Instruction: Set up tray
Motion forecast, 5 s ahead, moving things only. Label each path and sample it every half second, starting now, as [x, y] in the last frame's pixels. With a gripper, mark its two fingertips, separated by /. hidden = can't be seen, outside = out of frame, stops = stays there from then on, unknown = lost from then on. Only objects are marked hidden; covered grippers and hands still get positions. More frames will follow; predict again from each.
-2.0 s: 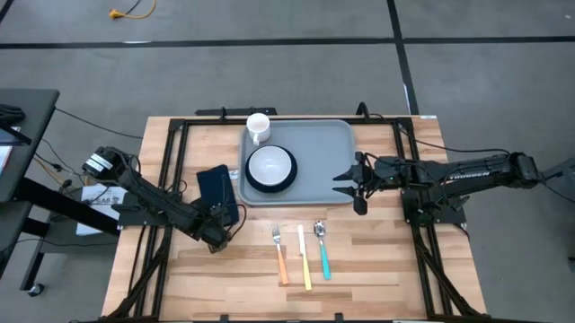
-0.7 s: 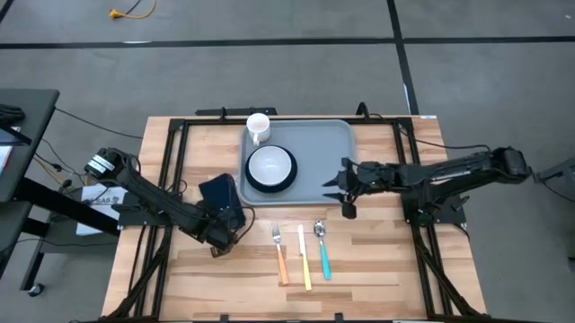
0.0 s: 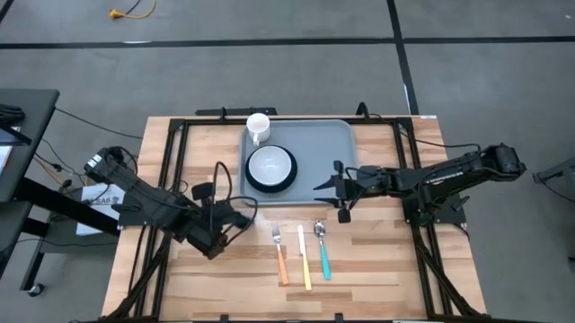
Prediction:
dark blue napkin: [223, 209] [242, 202] [261, 199] [279, 198] [297, 197] [302, 191] [306, 184] stops
robot's left gripper: [223, 217]/[223, 217] [234, 206]/[234, 206] [262, 193]/[262, 193] [283, 190]/[283, 190] [289, 185]/[289, 185] [296, 172]/[296, 172] [299, 167]/[299, 167] [297, 168]/[297, 168] [296, 169]/[296, 169] [296, 168]/[296, 169] [290, 157]/[294, 169]
robot's right gripper: [314, 198]/[313, 190] [310, 194]/[309, 183] [307, 195]/[307, 177] [308, 205]/[305, 185] [309, 211]/[305, 191] [307, 205]/[305, 185] [305, 190]/[307, 171] [306, 182]/[309, 167] [306, 178]/[308, 172] [307, 176]/[307, 175] [311, 175]/[311, 175]

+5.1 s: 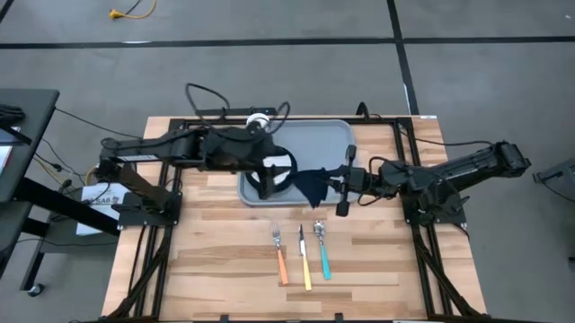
dark blue napkin: [311, 186] [318, 205] [326, 224] [326, 209] [323, 194] [320, 183] [318, 172] [317, 165] stops
robot's left gripper: [287, 155]/[291, 167] [274, 166]/[275, 181] [258, 191]/[258, 205] [252, 196]/[251, 209] stops
robot's right gripper: [314, 175]/[314, 175] [333, 214]/[333, 214] [330, 223]/[330, 223] [327, 203]/[327, 203] [321, 182]/[321, 182] [317, 160]/[317, 160] [313, 147]/[313, 147] [317, 145]/[317, 145] stops

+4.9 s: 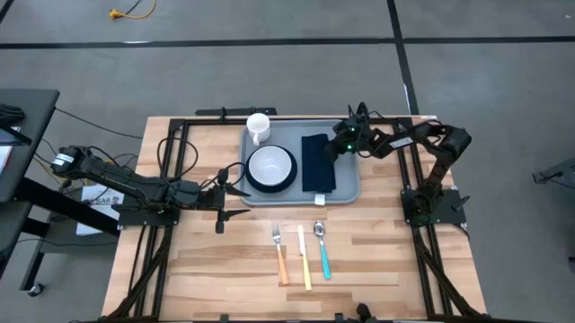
robot's left gripper: [251, 197]/[251, 209] [251, 197]/[251, 209] [251, 197]/[250, 210] [252, 195]/[252, 208] [257, 213]/[253, 226] [268, 202]/[267, 214] [267, 199]/[267, 211] [264, 215]/[260, 227] [239, 236]/[229, 246] [213, 247]/[201, 255] [197, 244]/[184, 252]
robot's right gripper: [319, 148]/[321, 146] [325, 144]/[327, 142] [331, 149]/[333, 146] [328, 169]/[329, 166] [333, 182]/[333, 178] [327, 203]/[326, 199] [323, 208]/[322, 203] [318, 211]/[319, 207] [293, 233]/[295, 228] [263, 251]/[267, 247] [267, 252]/[271, 248]

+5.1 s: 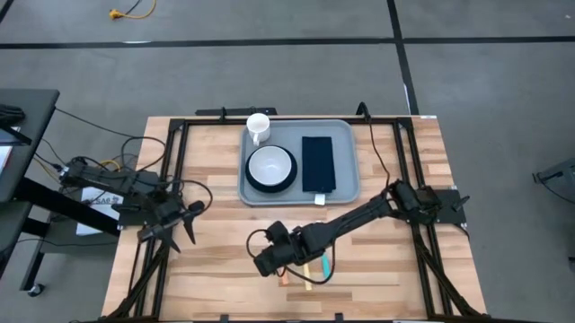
robot's right gripper: [268, 251]/[272, 248] [270, 248]/[274, 245] [269, 244]/[273, 240] [272, 242]/[280, 236] [271, 243]/[282, 235] [272, 244]/[283, 237] [269, 254]/[279, 247] [271, 255]/[281, 249] [270, 254]/[278, 248] [273, 246]/[280, 241] [264, 240]/[268, 237]

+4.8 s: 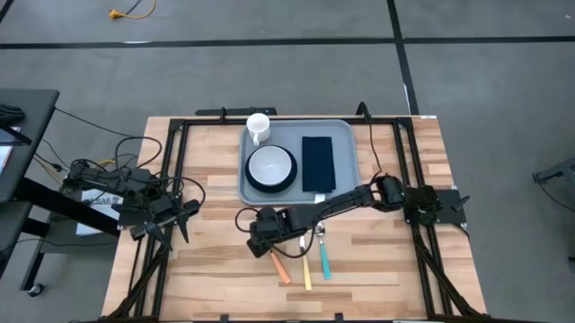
robot's right gripper: [264, 239]/[269, 236] [258, 248]/[261, 245] [243, 250]/[246, 246] [253, 262]/[263, 252] [260, 259]/[270, 250] [264, 250]/[272, 241] [261, 261]/[268, 253] [258, 261]/[263, 253] [269, 256]/[273, 250] stops

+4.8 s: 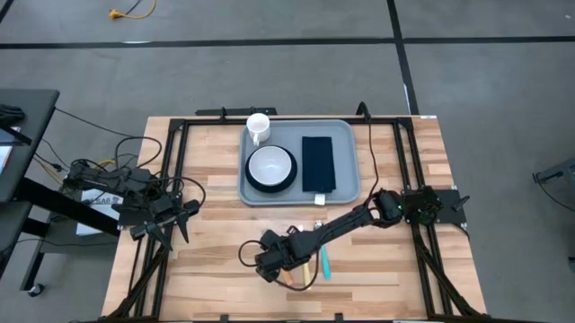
orange-handled fork: [279, 257] [279, 255] [280, 256] [279, 257] [275, 257] [272, 256] [275, 251] [289, 238] [304, 208] [315, 178] [315, 159]
robot's left gripper: [187, 243]/[173, 250] [187, 243]/[173, 250] [187, 243]/[173, 250] [187, 243]/[173, 250] [187, 243]/[173, 250] [187, 243]/[173, 250] [187, 243]/[173, 250] [187, 243]/[173, 250] [191, 239]/[178, 247] [194, 235]/[182, 244] [198, 232]/[186, 240]
robot's right gripper: [271, 254]/[275, 249] [270, 251]/[274, 246] [270, 250]/[272, 248] [270, 249]/[271, 249] [265, 250]/[265, 250] [263, 250]/[263, 250] [269, 242]/[269, 242] [283, 230]/[283, 230] [296, 203]/[296, 203] [321, 163]/[321, 163] [315, 146]/[315, 146]

